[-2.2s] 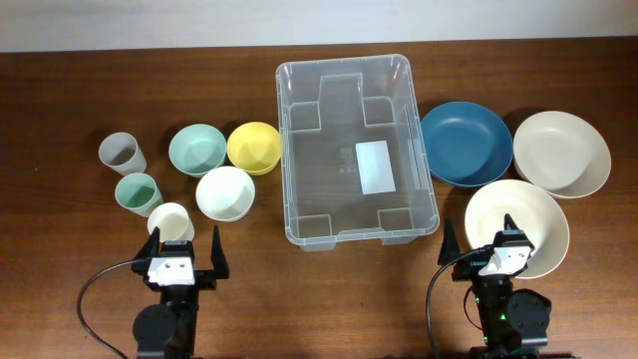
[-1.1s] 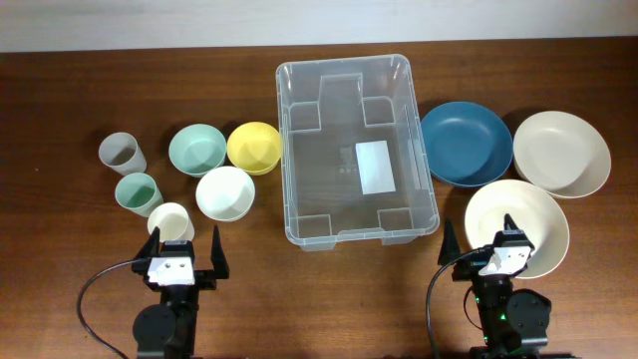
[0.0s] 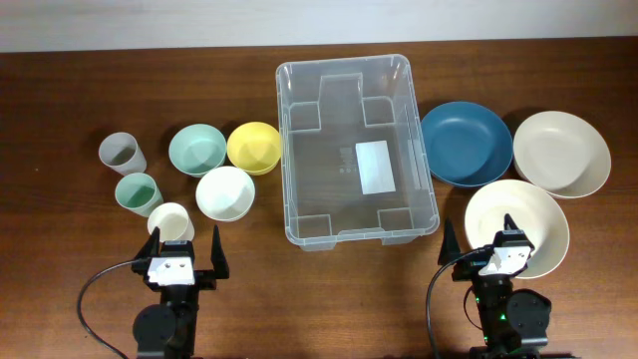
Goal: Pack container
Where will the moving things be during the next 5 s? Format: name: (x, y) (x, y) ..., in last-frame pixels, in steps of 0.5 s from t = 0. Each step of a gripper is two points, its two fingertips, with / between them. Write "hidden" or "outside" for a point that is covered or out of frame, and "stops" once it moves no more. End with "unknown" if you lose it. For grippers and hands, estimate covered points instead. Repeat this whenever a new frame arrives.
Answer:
robot's right gripper: (449, 219)/(501, 217) (449, 219)/(501, 217) (449, 219)/(501, 217) (449, 219)/(501, 217) (450, 217)/(503, 214) (466, 206)/(524, 206) (529, 126)/(595, 130) (580, 143)/(618, 167) (582, 160)/(620, 185) (577, 178)/(612, 208) (579, 187)/(583, 191)

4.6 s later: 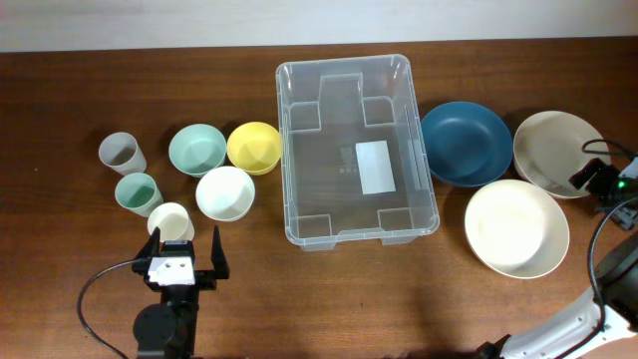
large beige bowl: (561, 155) (551, 159) (566, 116) (535, 83) (351, 93) (338, 125) (349, 137) (351, 141) (347, 142) stops
large blue bowl: (466, 144) (456, 143) (455, 142) (455, 142) (455, 142) (455, 142) (455, 142) (454, 141) (453, 140) (456, 140) (528, 100)
large cream bowl: (516, 228) (512, 239) stops
robot's right gripper: (571, 181)/(605, 211) (580, 187)/(580, 187) (621, 180)/(621, 180) (578, 79)/(578, 79) (380, 79)/(380, 79) (378, 96)/(378, 96) (376, 94)/(394, 88) (498, 95)/(529, 101) (479, 149)/(484, 151) (493, 152)/(493, 152) (562, 114)/(562, 114)

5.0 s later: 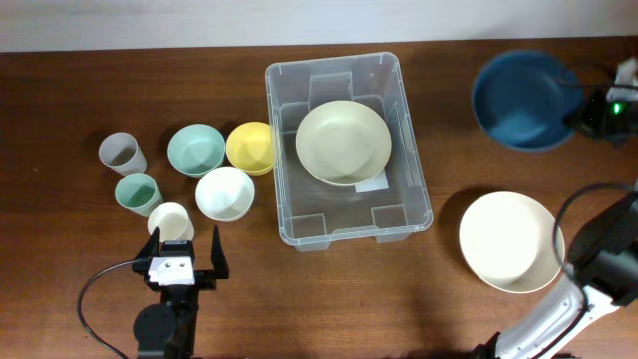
large blue bowl: (528, 100) (371, 93) (361, 109) (350, 126) (342, 139) stops
large cream bowl: (511, 242) (511, 242) (511, 242) (511, 242) (511, 242) (508, 210) (503, 173) (499, 159) (498, 158) (491, 160) (483, 157)
robot's right gripper: (562, 114)/(562, 114) (413, 82)/(413, 82) (376, 120)/(402, 111) (504, 115)/(542, 123) (525, 195)/(559, 214) (533, 234)/(541, 240) (545, 199)/(545, 199) (582, 99)/(605, 116) (528, 156)/(566, 176) (509, 171)/(525, 179) (518, 174)/(518, 174)

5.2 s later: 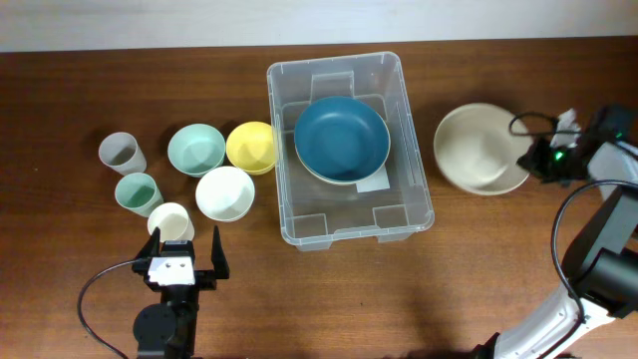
large cream bowl: (483, 149) (482, 65) (353, 123) (346, 134) stops
robot's left gripper: (159, 229)/(214, 227) (159, 229)/(214, 227) (159, 229)/(214, 227) (159, 229)/(214, 227) (159, 229)/(214, 227) (158, 228)/(213, 226) (97, 221)/(161, 202) (72, 178)/(140, 154) (73, 230)/(106, 186) (110, 227)/(137, 188) (129, 217)/(133, 212)
robot's right gripper: (520, 161)/(520, 161) (521, 64)/(521, 64) (385, 89)/(412, 81) (382, 106)/(421, 93) (475, 96)/(527, 101) (558, 108)/(612, 125) (568, 111)/(623, 129) stops

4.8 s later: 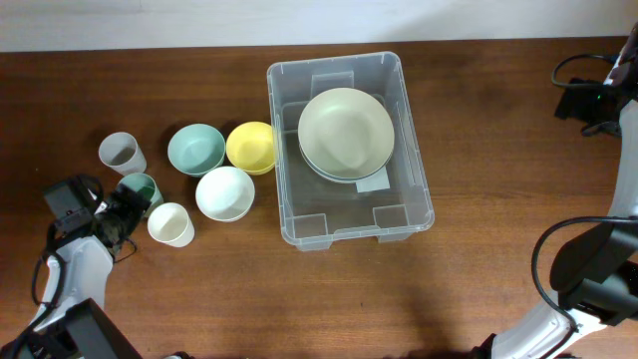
green cup: (140, 194) (126, 210) (138, 130) (266, 145) (362, 165) (385, 191) (387, 201) stops
robot's left gripper: (121, 229)/(141, 199) (118, 225)/(118, 225) (127, 135)/(127, 135) (298, 128)/(298, 128) (353, 131)/(353, 132) (385, 172)/(385, 172) (385, 185)/(386, 190) (378, 147)/(393, 179) (229, 74)/(275, 85) (63, 127)/(112, 99) (80, 157)/(119, 124)

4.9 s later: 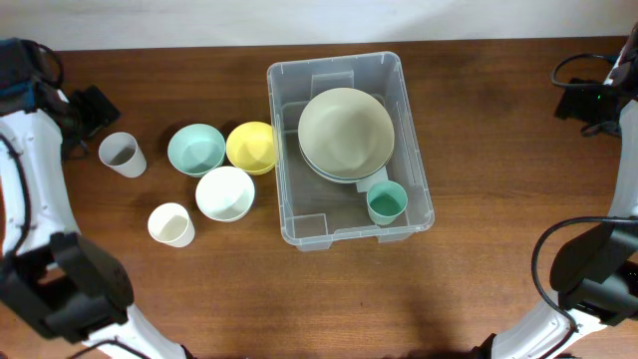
gray cup: (123, 155) (123, 155) (123, 155) (124, 156) (137, 116) (258, 110) (369, 168) (389, 195) (388, 197) stops
robot's left gripper: (71, 151)/(112, 118) (94, 172)/(130, 140) (108, 172)/(118, 163) (110, 169)/(112, 167) (108, 142)/(109, 142) (263, 83)/(263, 83) (367, 164)/(367, 164) (375, 177)/(375, 177) (359, 161)/(376, 174) (230, 101)/(255, 103) (152, 93)/(178, 89)

